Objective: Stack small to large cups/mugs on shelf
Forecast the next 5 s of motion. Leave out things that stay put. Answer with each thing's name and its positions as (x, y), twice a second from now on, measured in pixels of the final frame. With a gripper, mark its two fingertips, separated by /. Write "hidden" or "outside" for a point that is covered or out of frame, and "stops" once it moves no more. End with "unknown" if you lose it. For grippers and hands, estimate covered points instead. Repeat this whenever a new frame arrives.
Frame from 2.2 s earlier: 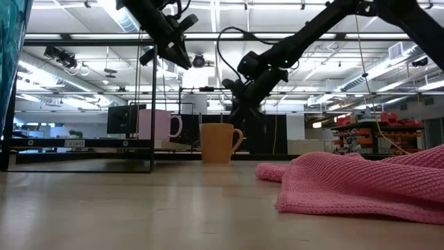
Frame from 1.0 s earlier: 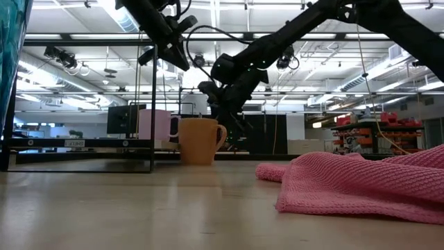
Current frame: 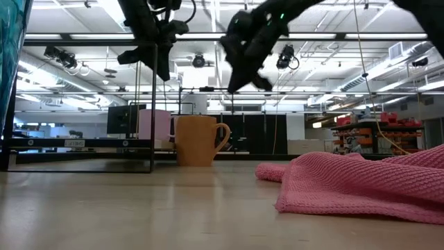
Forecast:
orange mug: (199, 141) (199, 141) (199, 141) (199, 141) (199, 141) (197, 140) (200, 118) (203, 90) (172, 84) (155, 89) (145, 98)
robot's left gripper: (166, 81)/(168, 81) (175, 97)/(178, 96) (173, 104)/(179, 101) (170, 116)/(179, 113) (173, 125)/(182, 123) (178, 124)/(179, 124) (186, 121)/(186, 120) (186, 78)/(186, 78) (153, 65)/(153, 65) (121, 69)/(121, 69) (122, 88)/(122, 88)
robot's right gripper: (229, 91)/(229, 91) (275, 41)/(276, 44) (310, 56)/(312, 58) (322, 66)/(324, 69) (318, 65)/(320, 67) (317, 66)/(318, 68) (318, 67)/(319, 69) (327, 53)/(327, 56) (325, 43)/(325, 46) (324, 44)/(324, 46) (320, 42)/(320, 43)

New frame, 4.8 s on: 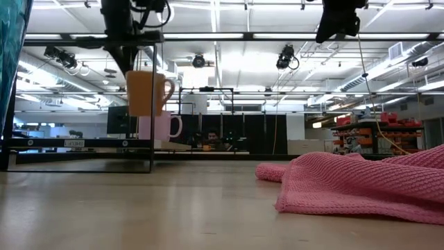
orange mug: (148, 94) (141, 105) (139, 109) (137, 114) (140, 117) stops
robot's left gripper: (129, 79)/(129, 79) (120, 91)/(121, 91) (121, 94)/(121, 94) (121, 97)/(122, 97) (117, 104)/(118, 104) (120, 102)/(122, 102) (119, 101)/(124, 101) (130, 75)/(134, 73) (128, 58)/(131, 56) (101, 65)/(103, 65) (104, 65)/(105, 64)
robot's right gripper: (319, 43)/(319, 43) (320, 42)/(320, 43) (320, 42)/(320, 43) (320, 42)/(320, 43) (320, 42)/(320, 43) (320, 42)/(320, 43) (320, 42)/(320, 43) (268, 19)/(268, 19) (185, 78)/(185, 78) (166, 106)/(166, 106) (168, 111)/(168, 111)

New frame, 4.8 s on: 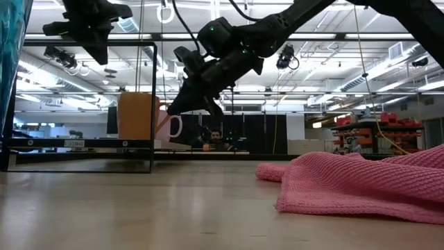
robot's left gripper: (103, 65)/(105, 64) (107, 64)/(108, 64) (122, 59)/(123, 58) (119, 31)/(120, 29) outside outside outside outside outside outside outside
robot's right gripper: (169, 112)/(169, 112) (175, 94)/(175, 94) (247, 44)/(248, 45) (293, 27)/(293, 28) (342, 18)/(342, 19) outside outside stops

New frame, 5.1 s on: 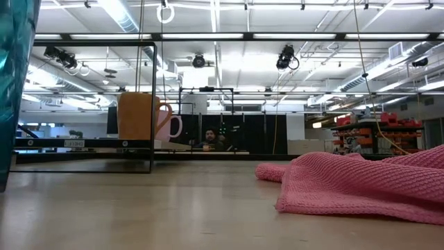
tall teal faceted tumbler: (9, 78) hidden hidden (201, 1) (175, 18) (138, 46) (114, 68) (103, 79) (107, 81) (111, 83) (112, 84)
robot's left gripper: outside outside outside outside outside (116, 20)/(117, 20) (87, 40)/(87, 40) (83, 45)/(83, 45) (92, 48)/(92, 48) (91, 49)/(92, 49) (89, 51)/(92, 51)

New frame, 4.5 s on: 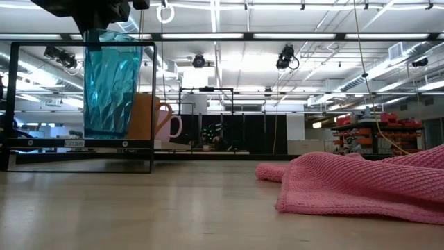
robot's left gripper: (91, 49)/(92, 49) (89, 51)/(92, 51) (87, 51)/(92, 51) (83, 41)/(91, 40) (93, 31)/(101, 28) (106, 24)/(110, 22) (107, 15)/(110, 13) stops
robot's right gripper: outside outside outside outside outside (300, 10)/(303, 14) (212, 39)/(213, 40) (167, 66)/(167, 67) (151, 63)/(151, 63) (146, 67)/(146, 67) (150, 71)/(150, 71)

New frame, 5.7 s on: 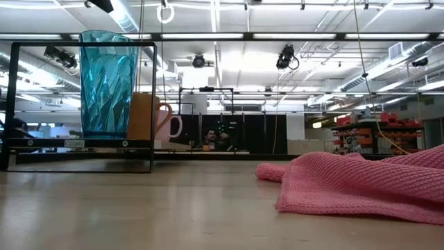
robot's left gripper: (111, 12)/(112, 12) (110, 7)/(111, 5) outside outside outside outside outside outside outside outside outside

